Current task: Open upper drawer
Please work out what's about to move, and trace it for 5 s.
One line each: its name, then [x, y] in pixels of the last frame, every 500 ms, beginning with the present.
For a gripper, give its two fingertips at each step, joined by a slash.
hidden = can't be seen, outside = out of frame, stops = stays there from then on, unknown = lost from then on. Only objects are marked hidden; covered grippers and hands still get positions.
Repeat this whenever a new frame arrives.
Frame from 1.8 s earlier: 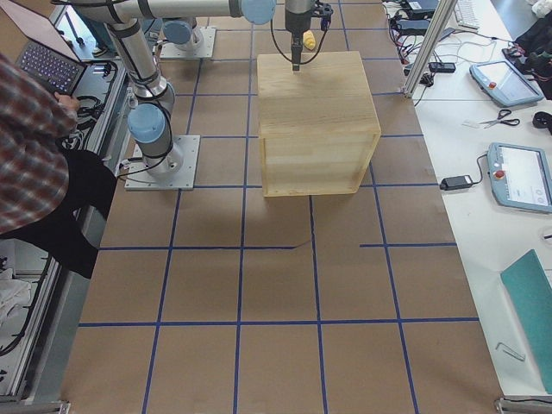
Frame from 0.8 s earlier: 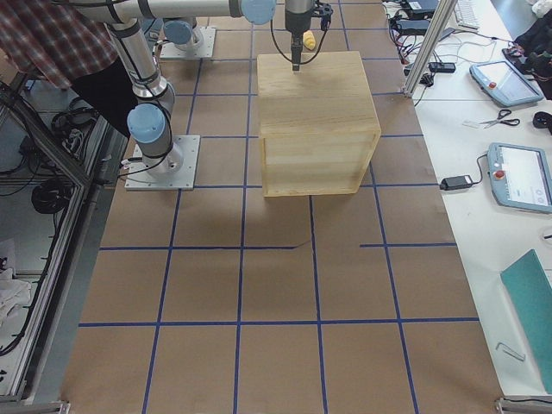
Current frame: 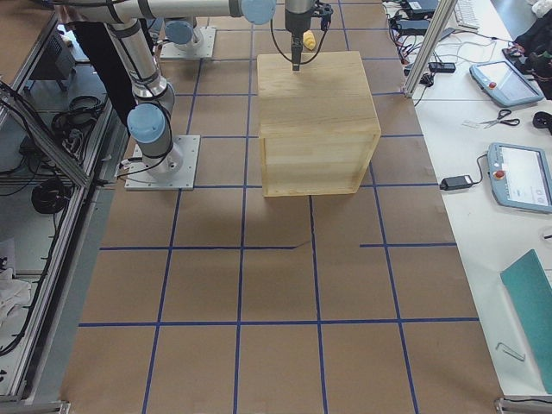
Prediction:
right gripper: outside outside [300, 24]/[300, 19] [305, 33]/[305, 28] [309, 43]/[309, 38] [312, 52]/[312, 46] [312, 56]/[312, 51] [312, 59]/[312, 54] stops

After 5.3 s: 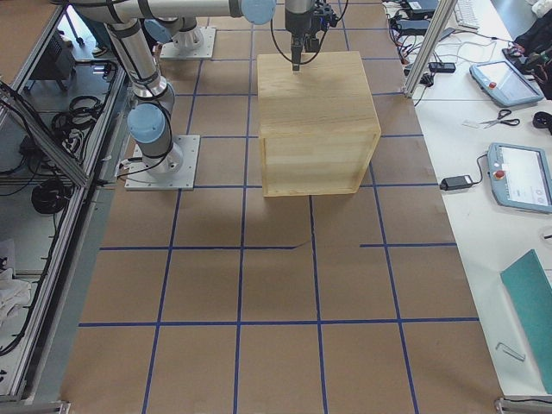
wooden upper drawer: hidden hidden [310, 86] [310, 80] [309, 76] [309, 71] [308, 69] [308, 67] stops
right gripper: [312, 62]/[312, 57] [313, 58]/[313, 53] [314, 53]/[314, 49] [316, 48]/[316, 44] [317, 44]/[317, 40] [318, 40]/[318, 36] [318, 38]/[318, 33] [318, 35]/[318, 31] [317, 33]/[317, 28] outside outside

